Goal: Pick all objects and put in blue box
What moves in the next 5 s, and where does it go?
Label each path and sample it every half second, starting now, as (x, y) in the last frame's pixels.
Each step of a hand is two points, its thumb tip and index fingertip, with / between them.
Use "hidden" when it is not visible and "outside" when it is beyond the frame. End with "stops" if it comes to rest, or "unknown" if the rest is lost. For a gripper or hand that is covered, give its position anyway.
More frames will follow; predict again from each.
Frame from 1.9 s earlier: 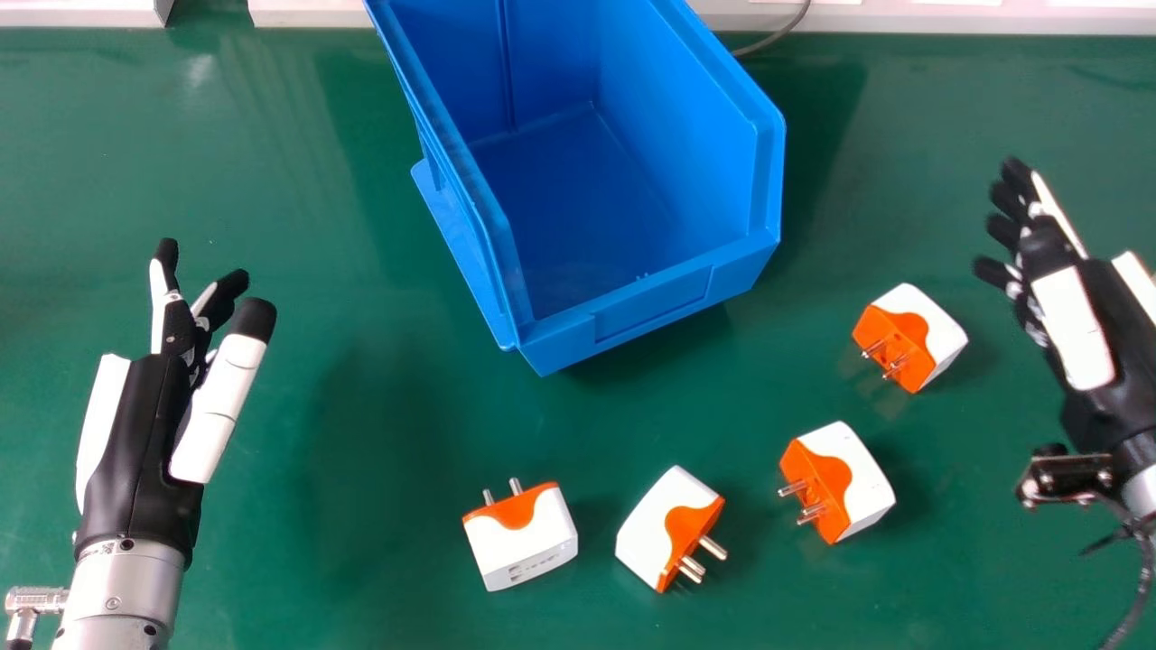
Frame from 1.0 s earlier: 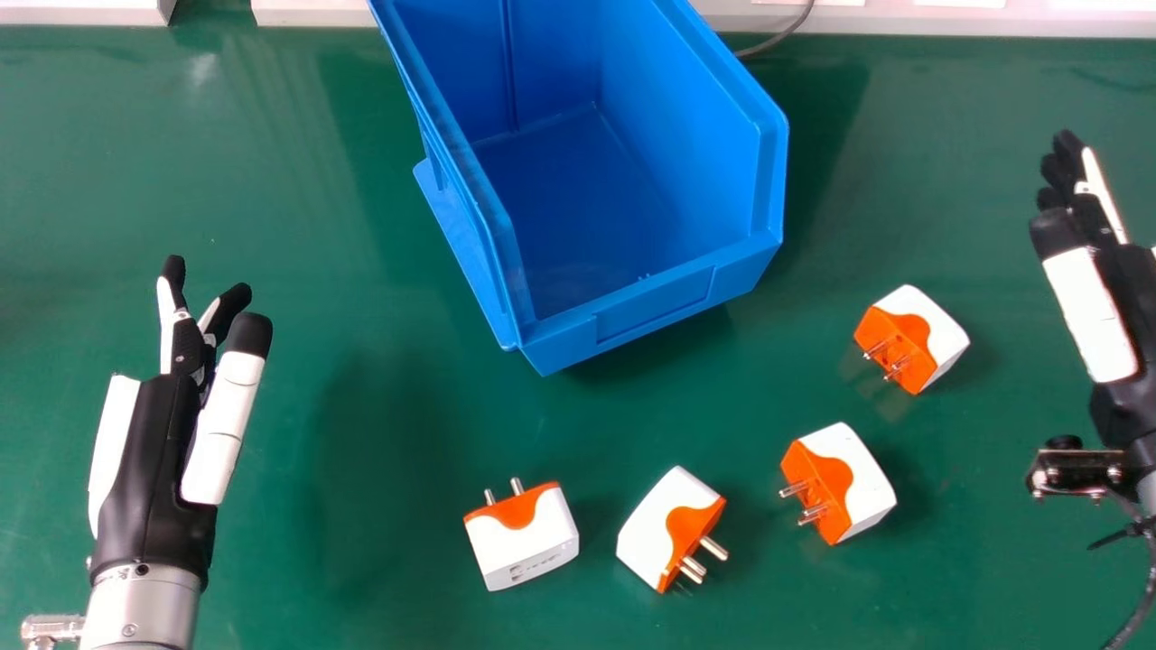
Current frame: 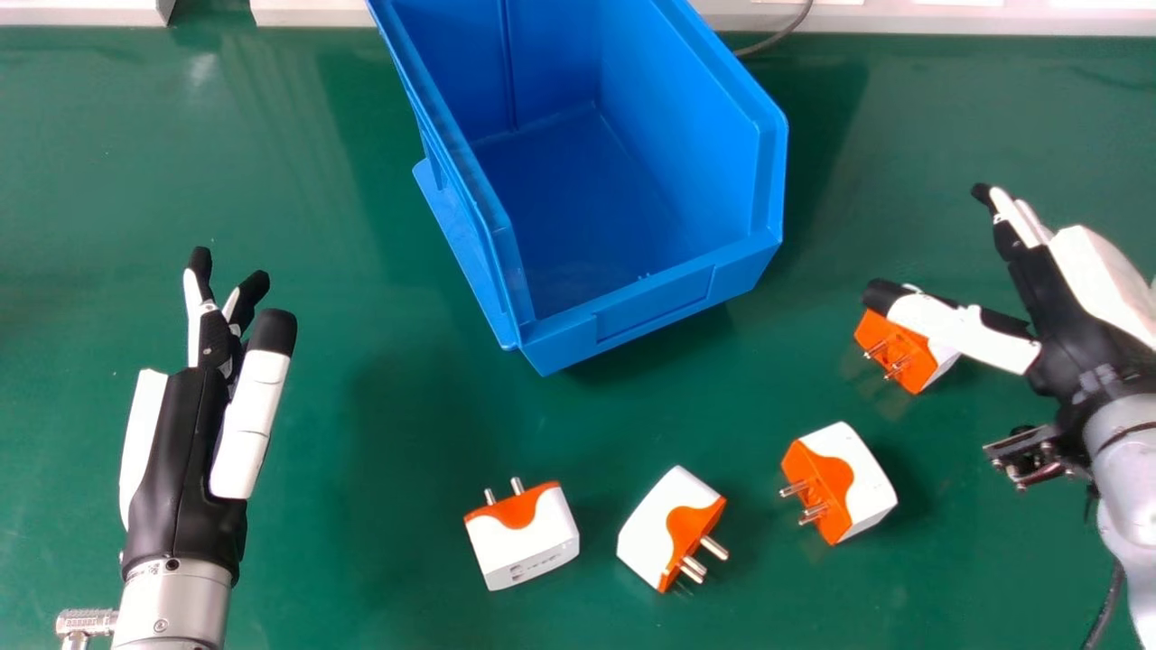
white and orange plug adapter: (910, 338) (910, 338) (910, 338) (911, 334) (912, 331) (910, 325) (900, 324) (887, 321) (887, 300) (874, 283) (698, 208)
left robot hand: (278, 318)/(262, 278) (289, 312)/(271, 276) (291, 312)/(273, 276) (288, 313)/(271, 275) (285, 314)/(270, 273) (282, 315)/(270, 274) (281, 313)/(274, 276) (284, 307)/(280, 274) (289, 291)/(284, 258) (293, 278)/(291, 249) (297, 271)/(295, 246)
right robot hand: (874, 292)/(979, 190) (849, 330)/(966, 222) (849, 365)/(965, 255) (852, 370)/(959, 260) (854, 376)/(953, 266) (853, 373)/(941, 272) (847, 371)/(919, 281) (869, 381)/(901, 287) (865, 370)/(903, 265) (845, 361)/(894, 237) (678, 292)/(719, 157)

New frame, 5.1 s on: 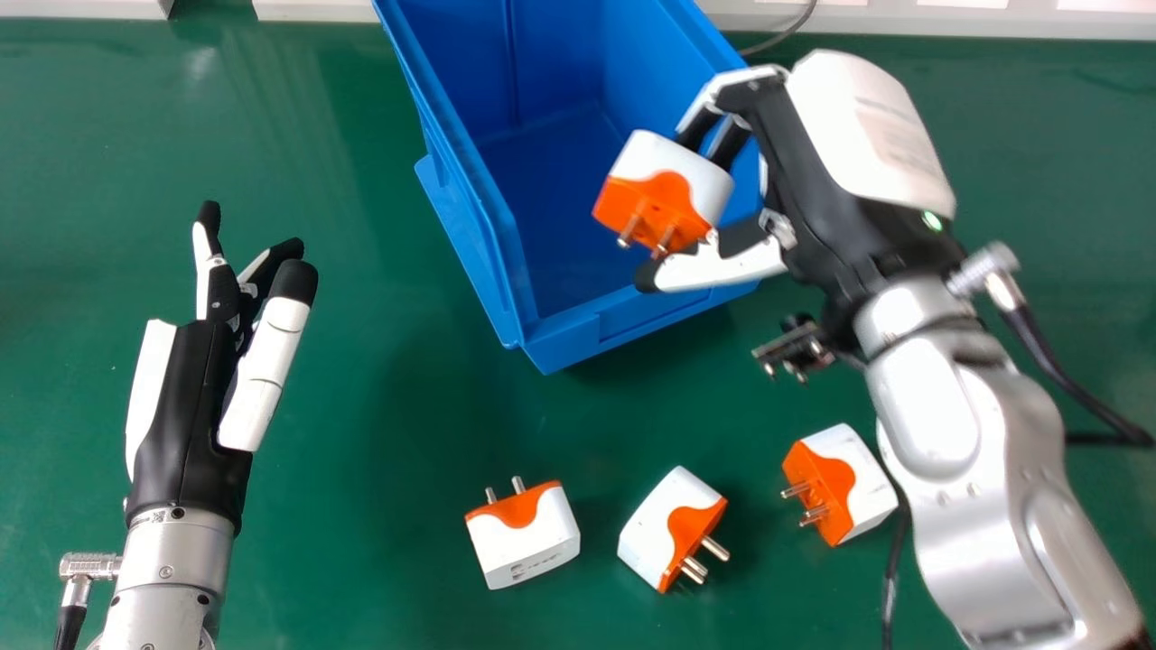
white and orange plug adapter: (663, 193) (631, 169) (598, 145) (574, 145) (582, 236) (583, 255) stops
right robot hand: (645, 278)/(685, 141) (622, 247)/(650, 120) (598, 216)/(616, 100) (571, 190)/(589, 71) (526, 182)/(587, 12) (561, 233)/(647, 21) (678, 361)/(754, 129) (747, 456)/(849, 241) (751, 491)/(838, 290) (755, 525)/(828, 338) (759, 553)/(819, 379)

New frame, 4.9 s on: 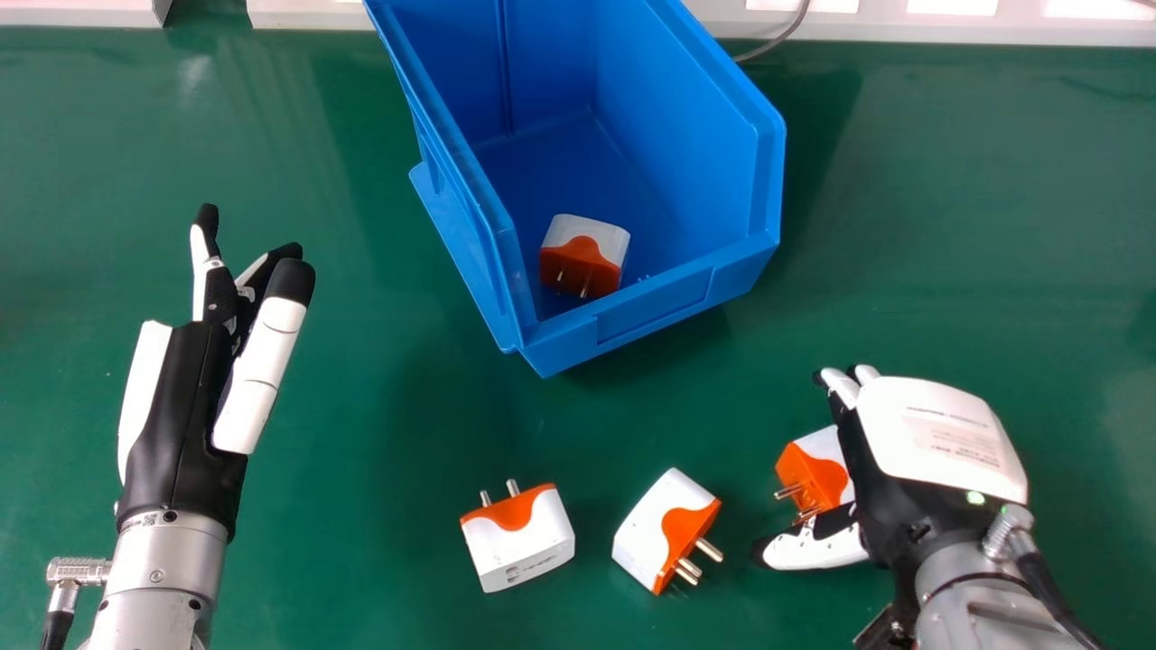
white and orange plug adapter: (838, 482) (838, 482) (835, 485) (835, 493) (825, 483) (813, 447) (777, 341) (679, 199) (620, 148) (605, 147) (612, 169)
left robot hand: (294, 269)/(294, 251) (279, 262)/(284, 246) (266, 257)/(276, 242) (262, 258)/(273, 240) (262, 257)/(273, 239) (262, 255)/(273, 238) (267, 255)/(275, 238) (271, 253)/(275, 237) stops
right robot hand: (759, 552)/(820, 377) (763, 556)/(814, 386) (771, 551)/(809, 393) (786, 545)/(805, 423) (778, 529)/(792, 426) (760, 494)/(782, 390) (719, 404)/(744, 287) (634, 271)/(643, 153) (582, 217)/(587, 97) (579, 206)/(578, 103) (560, 192)/(579, 42)

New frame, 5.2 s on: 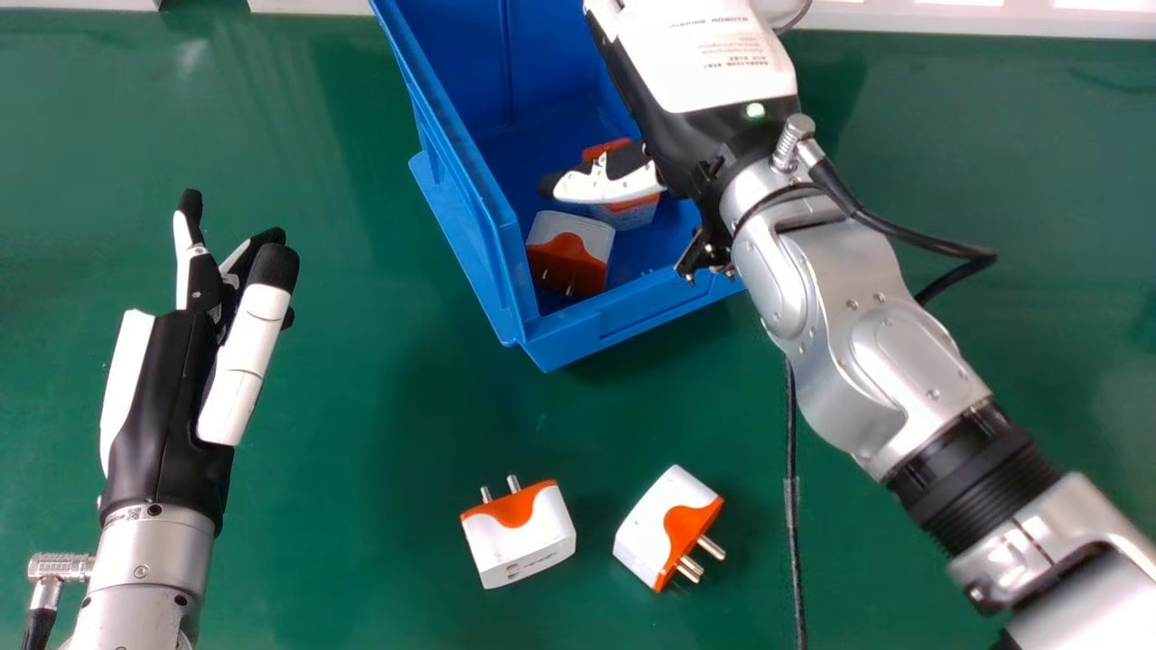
white and orange plug adapter: (670, 529) (670, 529) (670, 529) (670, 529) (670, 529) (670, 529) (669, 530) (667, 533) (677, 521) (681, 515) (676, 487)
right robot hand: (547, 186)/(582, 0) (574, 289)/(600, 56) (674, 460)/(706, 222) (670, 576)/(704, 359) (647, 610)/(667, 410) (639, 619)/(657, 425) (638, 624)/(650, 433) (641, 625)/(643, 435) (652, 602)/(648, 431) (667, 589)/(656, 455) (662, 569)/(656, 422)

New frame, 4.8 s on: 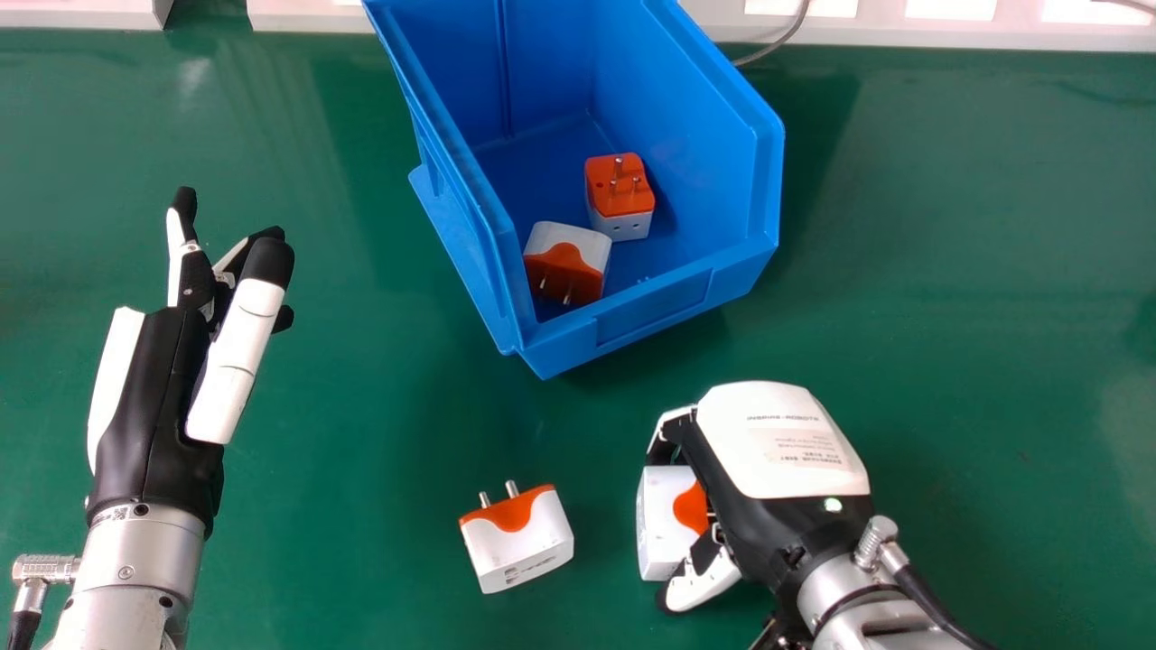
white and orange plug adapter: (677, 524) (669, 412) (636, 227) (590, 130) (597, 135) (597, 144) (564, 170) (530, 196) (504, 217) stops
left robot hand: (273, 247)/(278, 235) (274, 243)/(280, 232) (279, 241)/(280, 228) (282, 245)/(280, 233) (284, 251)/(281, 237) (286, 256)/(282, 241) (290, 264)/(283, 246) (295, 272)/(284, 251) (298, 277)/(287, 253) (300, 271)/(293, 247) (295, 266)/(290, 243)
right robot hand: (665, 599)/(654, 462) (655, 502)/(649, 342) (623, 328)/(602, 155) (585, 227)/(552, 62) (602, 215)/(562, 76) (614, 228)/(572, 101) (604, 336)/(590, 172) (595, 444)/(607, 243) (580, 551)/(600, 322) (547, 648)/(495, 432) (507, 642)/(480, 443)

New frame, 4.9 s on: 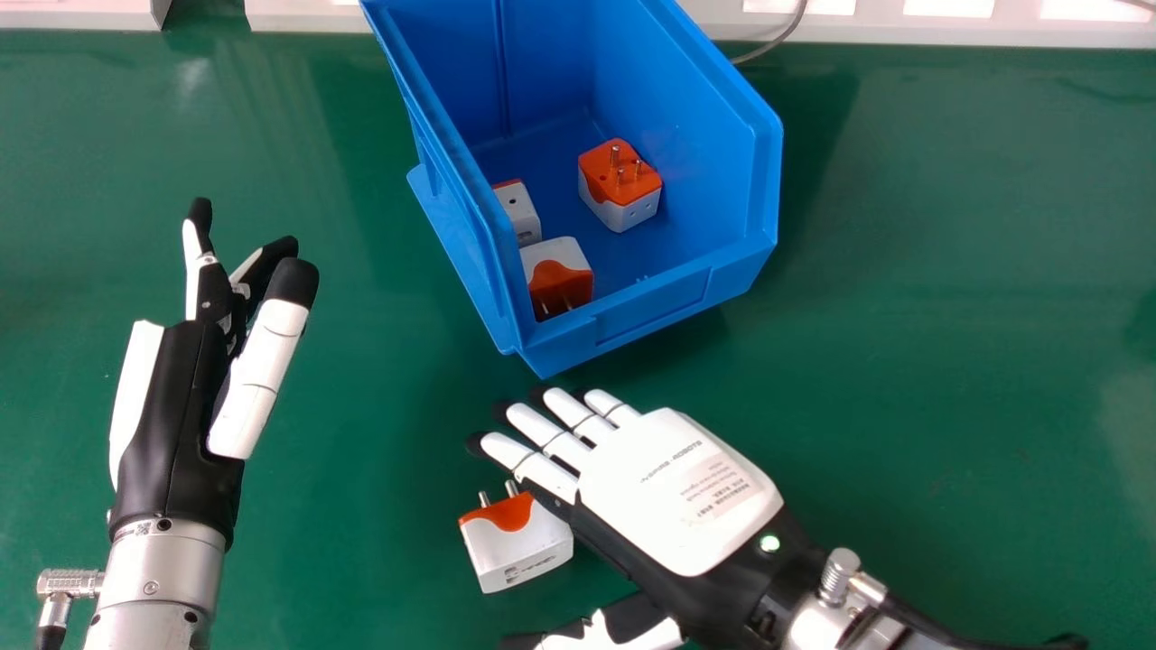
white and orange plug adapter: (518, 534) (518, 534) (518, 534) (518, 534) (518, 534) (518, 538) (516, 541) (512, 533) (536, 492) (578, 342) (620, 191)
left robot hand: (296, 267)/(291, 244) (293, 260)/(289, 242) (288, 257)/(286, 240) (294, 252)/(292, 233) (298, 247)/(296, 229) (303, 241)/(301, 226) (307, 236)/(305, 223) (309, 234)/(303, 220) (306, 231)/(301, 217) stops
right robot hand: (500, 648)/(475, 442) (533, 616)/(500, 446) (541, 603)/(502, 452) (557, 592)/(494, 457) (564, 583)/(489, 460) (565, 578)/(490, 481) (562, 577)/(493, 497) (551, 591)/(505, 490) (572, 563)/(539, 450) (604, 417)/(581, 298) (636, 270)/(622, 145)

